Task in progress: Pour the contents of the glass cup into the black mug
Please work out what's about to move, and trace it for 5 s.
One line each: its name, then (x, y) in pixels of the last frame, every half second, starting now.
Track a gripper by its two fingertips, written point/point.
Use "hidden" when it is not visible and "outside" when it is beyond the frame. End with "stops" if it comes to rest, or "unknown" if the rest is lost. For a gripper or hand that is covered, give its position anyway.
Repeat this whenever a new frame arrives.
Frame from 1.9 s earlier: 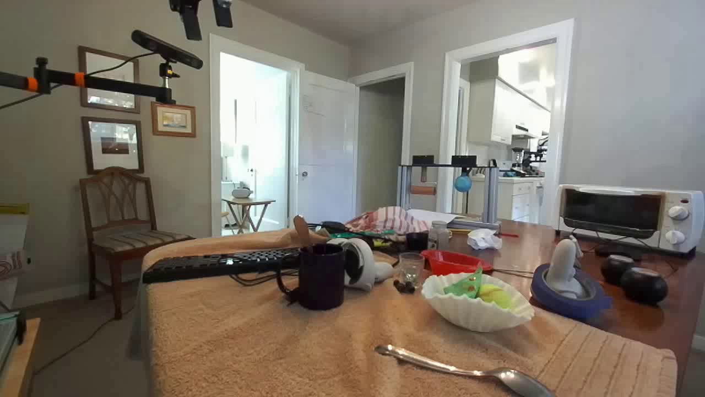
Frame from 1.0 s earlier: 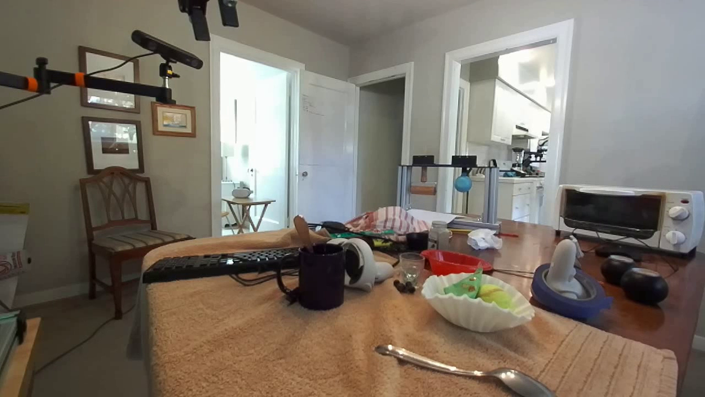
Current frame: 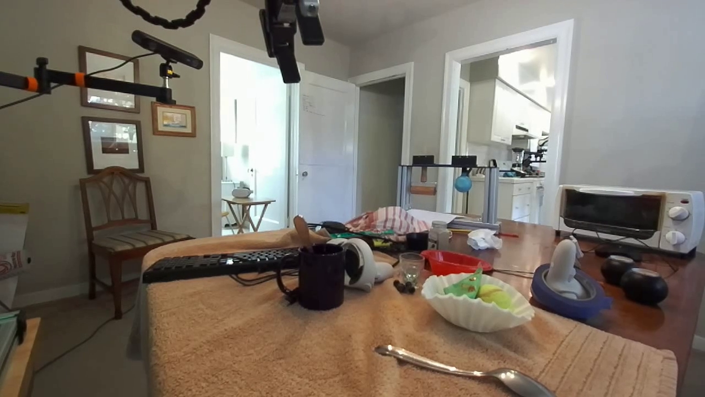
gripper: (316, 44)/(295, 81) (317, 43)/(295, 81) (381, 67)/(338, 102) (442, 139)/(387, 153) (431, 177)/(384, 184) (439, 201)/(391, 203) (440, 240)/(394, 237) (434, 240)/(387, 235) (433, 246)/(386, 241) (435, 247)/(388, 243) (404, 262)/(362, 262)

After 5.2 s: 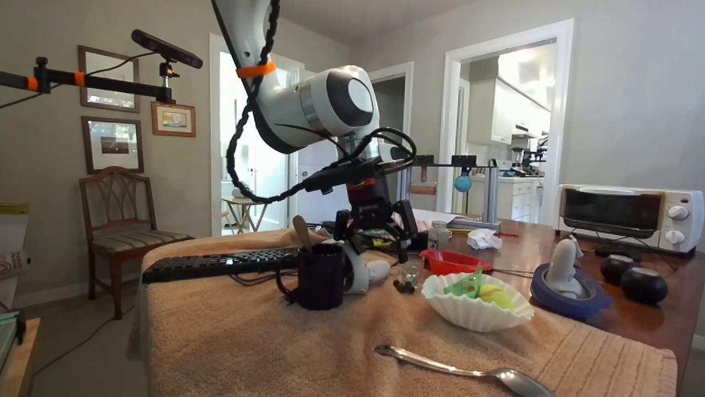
small clear glass cup: (411, 269) (411, 269) (411, 269) (411, 269) (411, 269) (410, 269) (408, 268) (405, 259) (394, 256) (379, 259) (363, 261)
gripper: (403, 262)/(362, 265) (420, 252)/(380, 258) (435, 245)/(396, 251) (431, 259)/(391, 260) (428, 256)/(388, 258) (434, 265)/(393, 265) (422, 271)/(398, 270) (421, 267)/(398, 267) (420, 237)/(397, 239) (419, 242)/(394, 244) (382, 263)/(359, 261)

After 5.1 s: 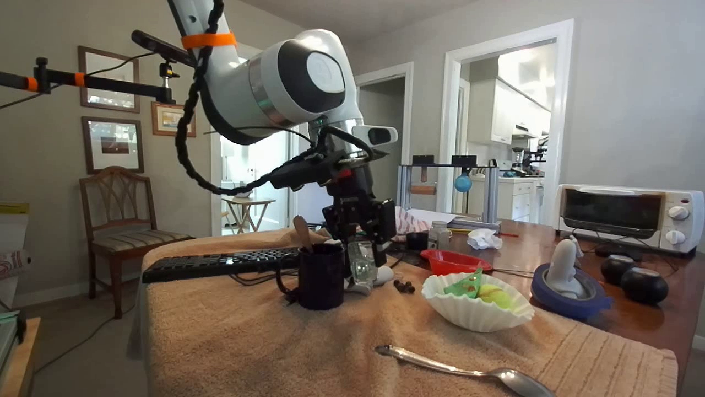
small clear glass cup: (361, 261) (358, 267) (365, 258) (369, 242) (361, 235) (346, 227) (339, 200) (351, 196) (356, 199) (341, 190) (324, 177)
gripper: (380, 265)/(358, 263) (379, 273)/(360, 269) (382, 260)/(366, 260) (386, 239)/(372, 243) (381, 235)/(368, 241) (357, 223)/(352, 234) (345, 179)/(348, 201) (366, 183)/(367, 207) (367, 185)/(368, 207) (357, 180)/(361, 202) (323, 156)/(335, 181)

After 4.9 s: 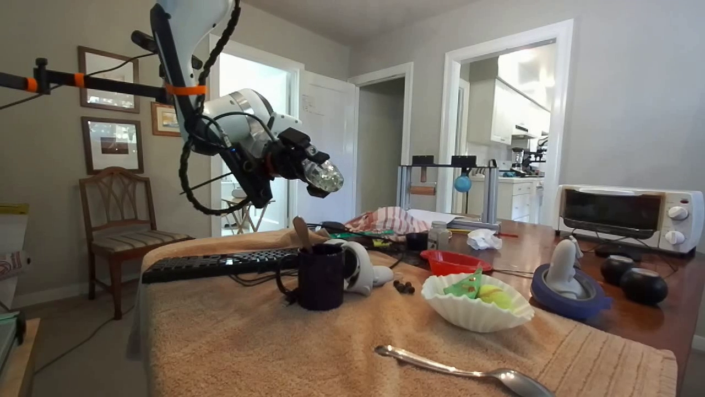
small clear glass cup: (323, 175) (326, 180) (330, 187) (335, 196) (326, 191) (330, 193) (333, 188) (339, 190) (347, 191) (339, 185) (332, 183)
gripper: (330, 160)/(340, 184) (321, 164)/(334, 188) (339, 171)/(350, 195) (340, 180)/(353, 203) (328, 175)/(345, 196) (331, 178)/(348, 198) (334, 170)/(353, 191) (339, 175)/(359, 195) (349, 173)/(367, 193) (337, 168)/(356, 187) (330, 165)/(350, 184)

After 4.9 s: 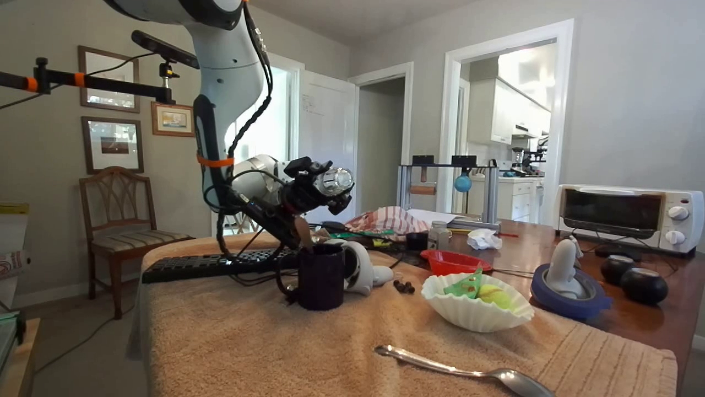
small clear glass cup: (335, 182) (328, 188) (335, 196) (362, 196) (389, 190) (400, 187) (396, 210) (392, 232) (366, 261) (363, 270) (367, 269)
gripper: (332, 165)/(352, 184) (326, 171)/(346, 191) (334, 179)/(351, 196) (365, 187)/(374, 201) (399, 177)/(399, 188) (415, 182)/(405, 191) (413, 218)/(399, 221) (408, 236)/(393, 236) (378, 262)/(364, 258) (378, 274)/(365, 267) (385, 271)/(375, 263)

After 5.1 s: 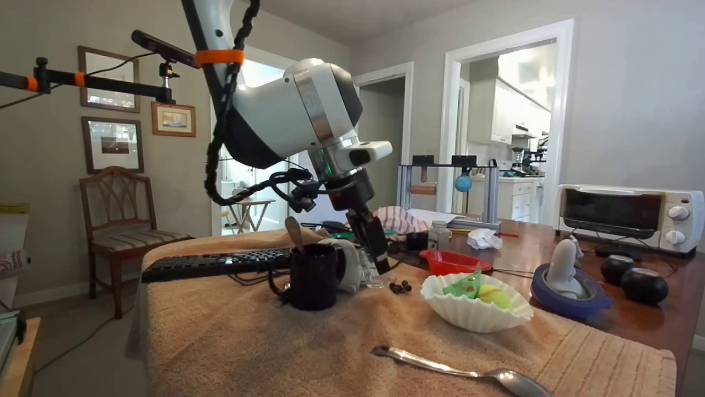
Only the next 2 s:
small clear glass cup: (368, 269) (367, 280) (365, 292) (366, 300) (368, 301)
gripper: (385, 272)/(375, 264) (380, 289)/(374, 279) (377, 295)/(373, 283) (373, 296)/(369, 277) (369, 276)/(370, 267)

